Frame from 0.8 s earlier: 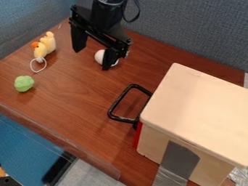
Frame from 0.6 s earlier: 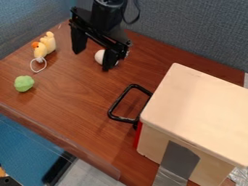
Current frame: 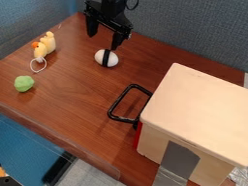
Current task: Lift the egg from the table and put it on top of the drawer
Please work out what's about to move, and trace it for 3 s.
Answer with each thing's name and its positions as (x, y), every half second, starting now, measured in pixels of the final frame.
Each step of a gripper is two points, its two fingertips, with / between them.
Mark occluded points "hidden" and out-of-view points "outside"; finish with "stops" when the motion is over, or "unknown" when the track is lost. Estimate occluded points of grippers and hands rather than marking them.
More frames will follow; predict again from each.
white egg with black band: (107, 58) (107, 58) (105, 59) (105, 58) (110, 50) (137, 45) (174, 57)
black robot gripper: (91, 36)/(113, 50) (95, 45)/(116, 57) (94, 54)/(115, 65) (95, 56)/(113, 65) (98, 48)/(118, 58) (123, 42)/(145, 53) (158, 53)/(183, 69)

